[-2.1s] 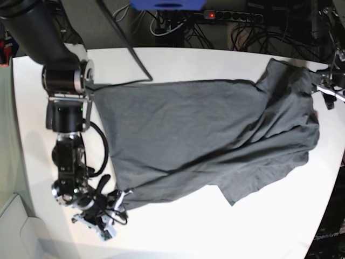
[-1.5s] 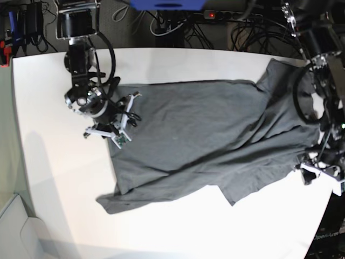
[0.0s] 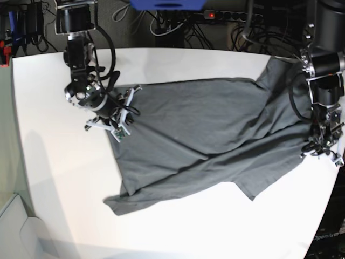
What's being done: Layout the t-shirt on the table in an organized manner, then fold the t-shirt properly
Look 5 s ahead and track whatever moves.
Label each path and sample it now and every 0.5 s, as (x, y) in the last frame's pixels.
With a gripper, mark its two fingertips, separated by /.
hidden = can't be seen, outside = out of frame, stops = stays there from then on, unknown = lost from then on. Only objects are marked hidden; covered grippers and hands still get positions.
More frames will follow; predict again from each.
dark grey t-shirt: (209, 132) (207, 128) (205, 126) (206, 126) (225, 127) (226, 125) (218, 124) (211, 124) (207, 123) (189, 118) (185, 116)
robot's left gripper: (318, 150)/(318, 150) (333, 166)/(333, 166) (255, 186)/(255, 186) (271, 171)/(271, 171) (309, 153)/(309, 153) (323, 159)/(323, 159) (313, 177)/(313, 177) (296, 162)/(296, 162) (303, 160)/(303, 160) (317, 159)/(317, 159) (286, 185)/(286, 186)
robot's right gripper: (131, 120)/(130, 120) (124, 108)/(123, 109) (123, 106)/(122, 106) (122, 105)/(121, 106) (119, 103)/(118, 104) (112, 106)/(111, 107) (105, 125)/(104, 125) (128, 112)/(127, 113) (116, 109)/(115, 110) (92, 102)/(91, 102) (97, 125)/(96, 126)

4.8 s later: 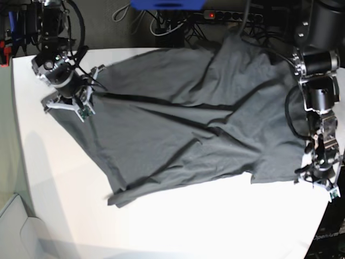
dark grey t-shirt: (185, 116) (185, 116) (206, 116) (209, 112) (208, 112) (208, 112) (211, 111) (211, 111) (209, 112) (205, 115) (196, 118)
robot's left gripper: (317, 182)/(317, 183) (268, 160)/(268, 160) (300, 143)/(300, 143) (299, 143)/(299, 143) (299, 144)/(299, 144) (300, 143)/(300, 143) (303, 142)/(303, 142) (303, 142)/(303, 142) (304, 142)/(303, 142) (304, 143)/(303, 143) (307, 176)/(307, 176)
robot's right gripper: (92, 108)/(91, 109) (104, 136)/(103, 137) (112, 143)/(111, 143) (83, 121)/(82, 122) (87, 124)/(86, 124) (135, 141)/(135, 141) (156, 107)/(155, 107) (145, 130)/(144, 131) (166, 151)/(166, 152) (174, 159)/(173, 159) (142, 178)/(142, 179)

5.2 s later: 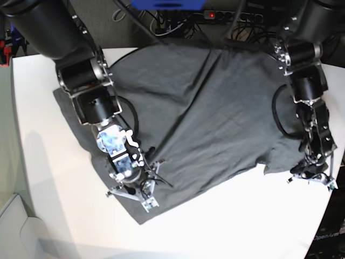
dark grey t-shirt: (191, 120) (191, 120) (191, 120) (192, 121) (191, 122) (187, 123) (187, 123) (187, 123) (192, 127) (196, 138) (193, 141)
robot's left gripper: (309, 178)/(309, 178) (283, 126)/(283, 126) (310, 101)/(310, 101) (315, 109)/(315, 109) (301, 146)/(301, 146) (288, 173)/(288, 173) (296, 177)/(295, 177) (296, 126)/(296, 126) (299, 128)/(299, 128) (280, 163)/(280, 163) (289, 171)/(289, 171)
robot's right gripper: (145, 188)/(144, 188) (149, 185)/(148, 185) (147, 175)/(146, 176) (137, 171)/(136, 171) (121, 166)/(120, 166) (100, 164)/(100, 164) (120, 160)/(119, 161) (138, 131)/(137, 132) (134, 130)/(134, 131) (126, 151)/(125, 152) (109, 160)/(108, 161)

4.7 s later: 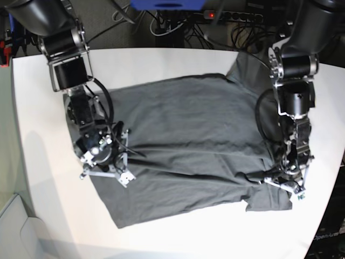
dark grey t-shirt: (193, 141) (193, 141) (193, 141) (193, 141) (193, 141) (194, 140) (196, 139) (198, 138) (210, 143) (225, 147) (225, 147)
robot's left gripper: (282, 180)/(282, 181) (307, 151)/(307, 151) (319, 89)/(301, 99) (316, 84)/(300, 94) (306, 93)/(291, 102) (300, 99)/(297, 101) (301, 97)/(300, 98) (295, 90)/(294, 90) (289, 77)/(288, 78) (244, 86)/(243, 86) (232, 86)/(231, 86)
robot's right gripper: (117, 161)/(116, 162) (110, 149)/(107, 152) (117, 117)/(107, 125) (113, 106)/(102, 115) (111, 103)/(101, 111) (106, 104)/(96, 112) (104, 105)/(94, 113) (104, 103)/(95, 110) (104, 140)/(104, 141) (163, 160)/(162, 160) (159, 165)/(159, 165)

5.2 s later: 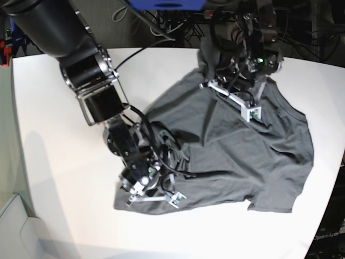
dark grey t-shirt: (224, 147) (223, 147) (223, 146) (223, 146) (211, 141) (190, 134) (181, 131) (180, 133) (170, 129) (138, 124) (134, 124)
robot's left gripper: (225, 93)/(222, 94) (212, 89)/(206, 89) (275, 116)/(275, 116) (314, 143)/(314, 143) (314, 142)/(314, 143) (286, 164)/(286, 164) (278, 147)/(278, 148) (256, 116)/(256, 116) (239, 123)/(239, 123) (233, 160)/(233, 160) (209, 164)/(209, 164)
robot's right gripper: (160, 176)/(157, 180) (180, 133)/(175, 140) (203, 109)/(199, 115) (208, 86)/(207, 87) (163, 105)/(163, 106) (106, 134)/(105, 135) (109, 157)/(108, 157) (156, 107)/(156, 108) (127, 103)/(127, 103) (60, 121)/(59, 121) (70, 144)/(69, 144)

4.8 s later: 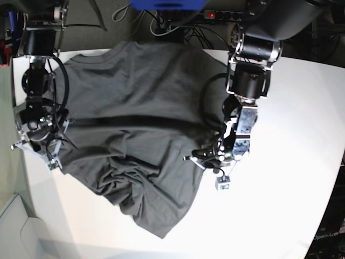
dark grey t-shirt: (134, 124) (134, 124) (134, 124) (150, 124) (166, 124) (166, 124) (161, 125) (163, 128) (167, 133) (172, 138) (172, 139)
robot's left gripper: (209, 163)/(209, 163) (208, 171)/(208, 171) (190, 170)/(190, 170) (219, 162)/(219, 162) (250, 117)/(250, 117) (229, 88)/(228, 88) (251, 148)/(251, 148) (275, 144)/(274, 144) (292, 123)/(292, 123) (281, 87)/(281, 87) (278, 96)/(278, 96)
robot's right gripper: (51, 142)/(50, 142) (85, 129)/(84, 130) (85, 125)/(84, 125) (83, 123)/(82, 124) (93, 119)/(92, 120) (94, 153)/(93, 153) (76, 164)/(75, 164) (99, 98)/(98, 98) (102, 102)/(101, 103) (93, 144)/(92, 145) (70, 164)/(69, 164)

